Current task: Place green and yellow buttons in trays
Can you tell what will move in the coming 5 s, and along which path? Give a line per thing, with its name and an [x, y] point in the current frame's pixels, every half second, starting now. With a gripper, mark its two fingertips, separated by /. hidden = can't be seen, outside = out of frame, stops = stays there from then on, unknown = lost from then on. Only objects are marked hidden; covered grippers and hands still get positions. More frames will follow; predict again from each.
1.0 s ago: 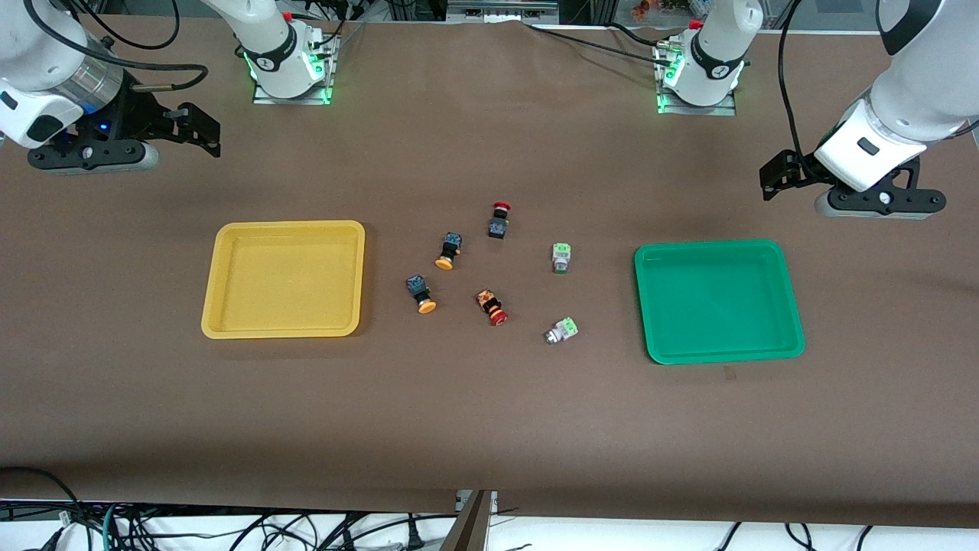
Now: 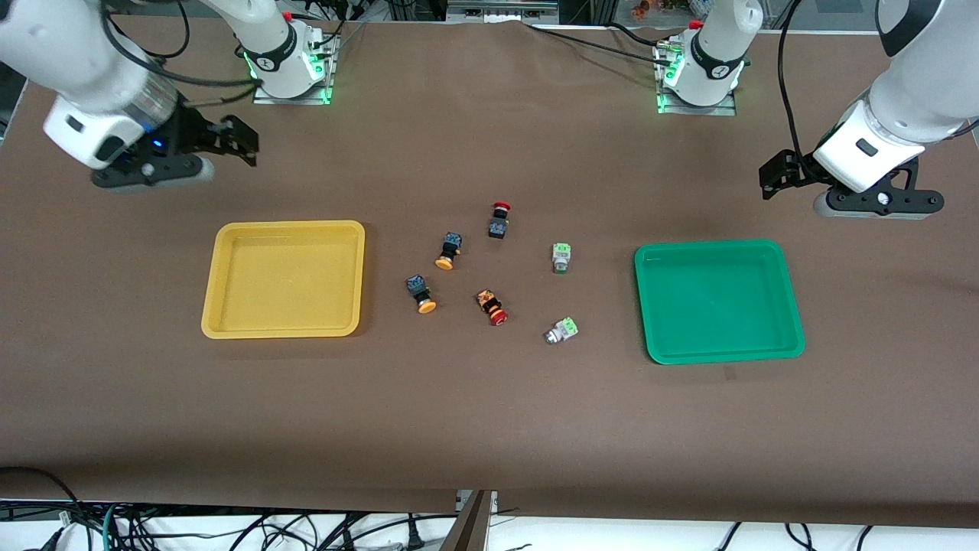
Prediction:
yellow button with black body: [421, 294] [421, 294] [421, 294] [421, 294] [418, 297] [389, 302] [321, 300] [310, 295] stops
robot's left gripper: [766, 194]/[826, 196] [765, 195]/[825, 197] [765, 195]/[825, 197] [765, 195]/[824, 197] [761, 197]/[820, 200] [726, 206]/[782, 211] [609, 272]/[653, 290] [554, 316]/[587, 342] [552, 324]/[568, 338] [608, 296]/[624, 307] [669, 280]/[685, 289]
robot's right gripper: [196, 172]/[253, 164] [324, 256]/[370, 247] [389, 284]/[428, 275] [400, 284]/[438, 276] [405, 286]/[434, 280] [381, 291]/[399, 287] [291, 285]/[309, 280] [285, 285]/[308, 279] [326, 266]/[362, 266] [410, 236]/[442, 246] [433, 238]/[462, 249]

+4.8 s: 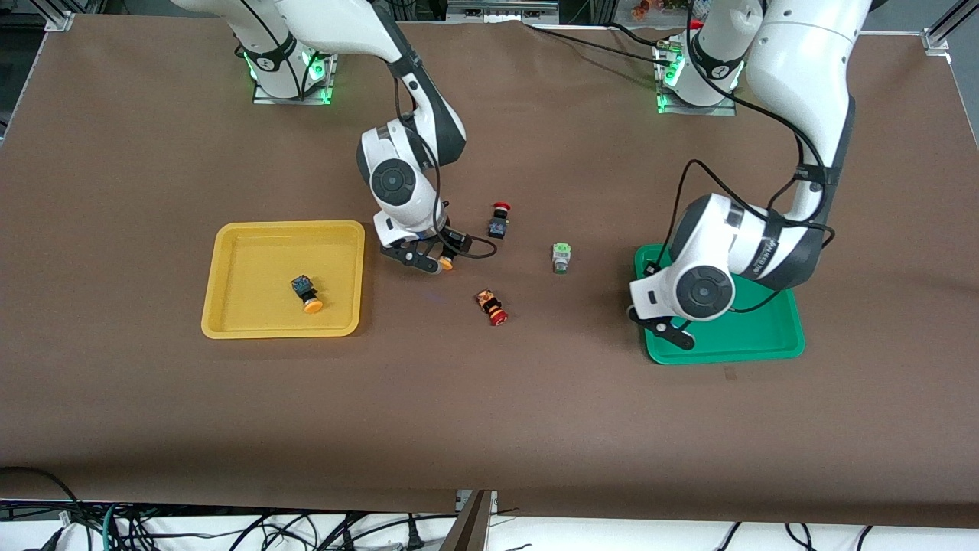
yellow button with black body: [448, 251] [437, 252] [367, 272] [344, 272] [335, 272] stops
green and white button: [561, 257] [561, 257] [561, 257] hidden hidden hidden hidden hidden [728, 297] stops
robot's left gripper: [664, 279]/[681, 289] [663, 278]/[691, 293] [578, 253]/[620, 261] [536, 257]/[573, 255] [552, 259]/[569, 258] [643, 265]/[663, 268] [710, 289]/[727, 298] [704, 289]/[742, 312] [769, 219]/[828, 238] [799, 199]/[864, 204] [793, 197]/[856, 202]
robot's right gripper: [430, 236]/[460, 247] [441, 243]/[457, 249] [370, 259]/[388, 261] [325, 261]/[344, 261] [318, 264]/[359, 263] [292, 244]/[339, 239] [228, 201]/[282, 193] [193, 195]/[248, 188] [169, 181]/[226, 174] stops

